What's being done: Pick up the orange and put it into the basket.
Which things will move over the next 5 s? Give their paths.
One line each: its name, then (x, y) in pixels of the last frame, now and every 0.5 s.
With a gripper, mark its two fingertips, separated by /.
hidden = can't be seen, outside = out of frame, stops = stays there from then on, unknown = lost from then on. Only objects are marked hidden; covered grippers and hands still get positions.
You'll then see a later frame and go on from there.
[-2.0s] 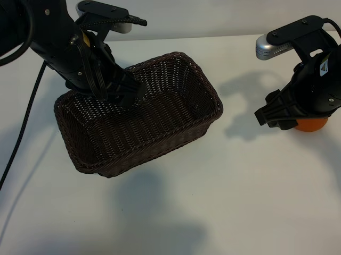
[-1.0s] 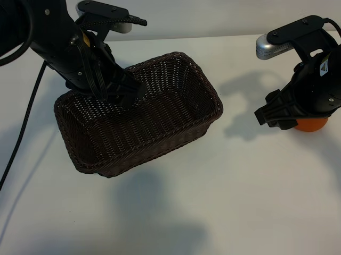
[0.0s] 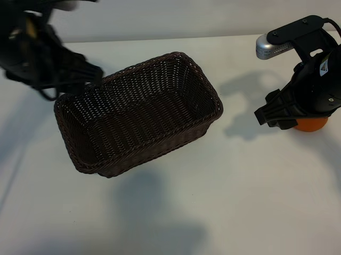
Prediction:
dark brown wicker basket: (139, 115) (139, 115) (139, 115) (139, 115) (139, 115) (139, 115) (140, 115) (150, 125) (147, 134) (154, 109) (150, 101)
robot's left gripper: (53, 78)/(84, 86) (12, 122)/(43, 119) (44, 123)/(70, 113) (54, 133)/(79, 124) (63, 141)/(87, 133) (68, 139)/(91, 131) (74, 142)/(96, 134) (85, 144)/(98, 139) (82, 133)/(96, 128) (89, 120)/(94, 117) (85, 116)/(91, 114)

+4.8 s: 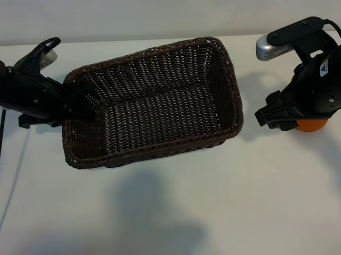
dark brown wicker basket: (155, 105) (140, 93) (160, 97) (176, 101) (176, 104) stops
robot's left gripper: (88, 119)/(93, 117) (75, 98)/(81, 97) (97, 99)/(103, 97) (116, 99)/(122, 97) (118, 104)/(124, 102) (117, 104)/(122, 103) (106, 110)/(131, 106) (83, 82)/(111, 78) (67, 66)/(97, 63) (21, 69)/(51, 66) outside

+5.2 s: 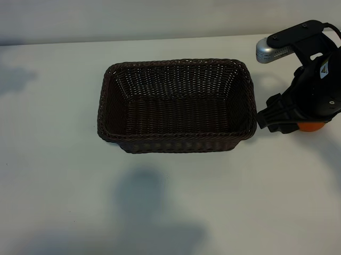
robot's right gripper: (272, 126)/(301, 115) (273, 126)/(301, 115) (273, 126)/(301, 115) (273, 126)/(302, 115) (271, 122)/(299, 111) (277, 116)/(307, 106) (283, 113)/(313, 103) (282, 101)/(313, 92) (302, 94)/(333, 89) (297, 94)/(326, 90) (304, 103)/(331, 100)

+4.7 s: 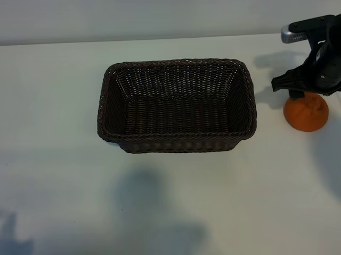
orange: (306, 112) (306, 112) (306, 113) (314, 82) (284, 75) (225, 87) (197, 99) (193, 112) (191, 120) stops
robot's right gripper: (295, 97)/(323, 93) (301, 108)/(327, 105) (307, 113)/(311, 113) (318, 83)/(321, 82) (295, 58)/(299, 57) (209, 76)/(212, 75) (193, 93)/(196, 92) (193, 106)/(197, 104) (181, 110)/(207, 98) (211, 50)/(237, 40) (311, 19)/outside

